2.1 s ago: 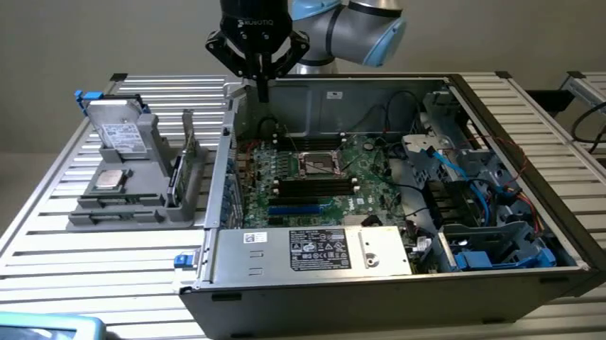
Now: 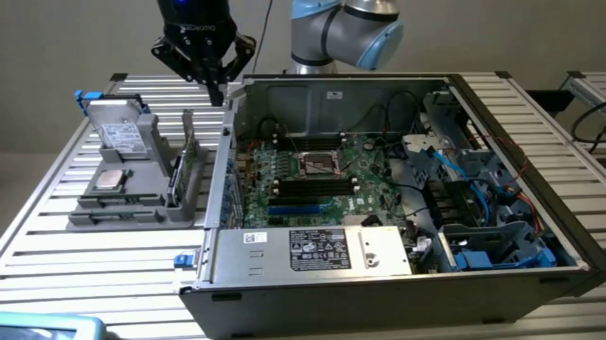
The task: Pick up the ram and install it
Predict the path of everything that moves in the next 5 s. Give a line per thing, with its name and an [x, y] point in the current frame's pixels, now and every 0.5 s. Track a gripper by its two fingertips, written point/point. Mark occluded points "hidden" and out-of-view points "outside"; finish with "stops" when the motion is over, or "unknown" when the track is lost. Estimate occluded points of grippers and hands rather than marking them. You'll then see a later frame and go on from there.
gripper: [218, 103]/[218, 103] [203, 106]/[202, 106] [188, 110]/[188, 110] [174, 115]/[173, 115] [160, 119]/[159, 119] [146, 124]/[145, 124] [132, 128]/[132, 128] [120, 133]/[119, 133] [107, 138]/[106, 138] [99, 143]/[98, 143] [100, 146]/[99, 146]

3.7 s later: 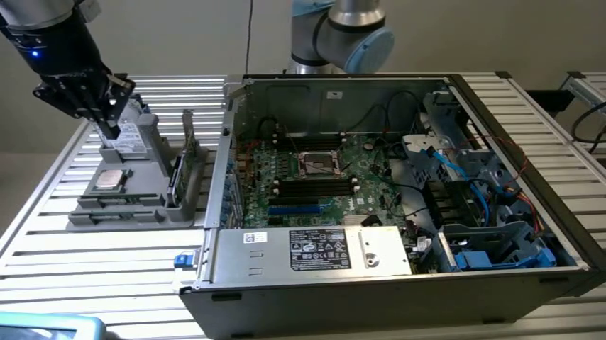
gripper: [114, 135]/[114, 135] [102, 140]/[101, 140] [99, 145]/[99, 145] [100, 146]/[99, 146] [100, 146]/[99, 146] [100, 146]/[99, 146] [103, 147]/[96, 147] [106, 147]/[92, 147] stops

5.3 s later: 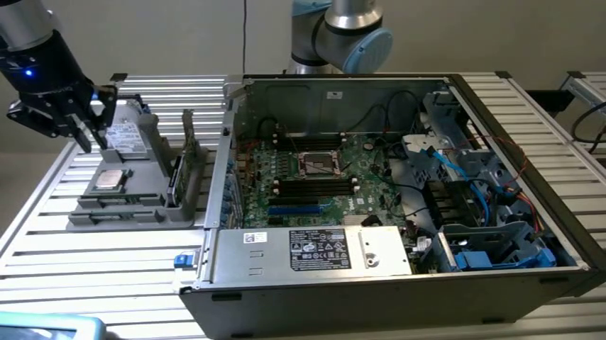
gripper: [104, 146]/[90, 149] [102, 147]/[88, 151] [101, 148]/[86, 153] [100, 149]/[86, 154] [100, 149]/[86, 155] [100, 150]/[87, 156] [100, 150]/[87, 157] [101, 151]/[88, 158] stops

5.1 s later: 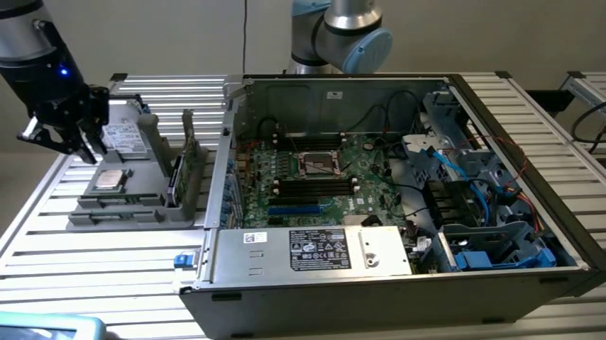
gripper: [101, 153]/[91, 162] [101, 155]/[93, 164] [102, 158]/[95, 168] [101, 165]/[94, 175] [98, 174]/[90, 184] [97, 178]/[90, 188] [96, 182]/[90, 192] [95, 187]/[90, 197] [96, 189]/[91, 199] stops

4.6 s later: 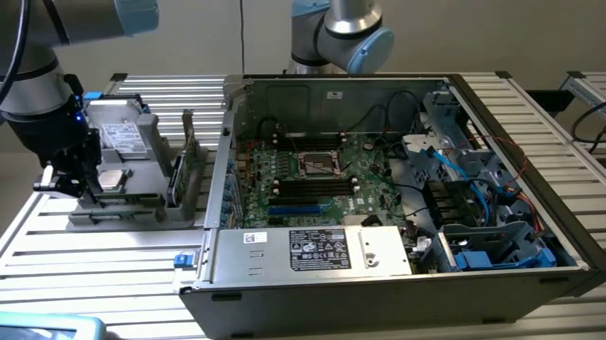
gripper: [96, 193]/[90, 203] [96, 193]/[90, 203] [97, 194]/[91, 204] [100, 196]/[95, 206] [103, 198]/[99, 207] [107, 199]/[102, 209] [111, 200]/[107, 210] stops

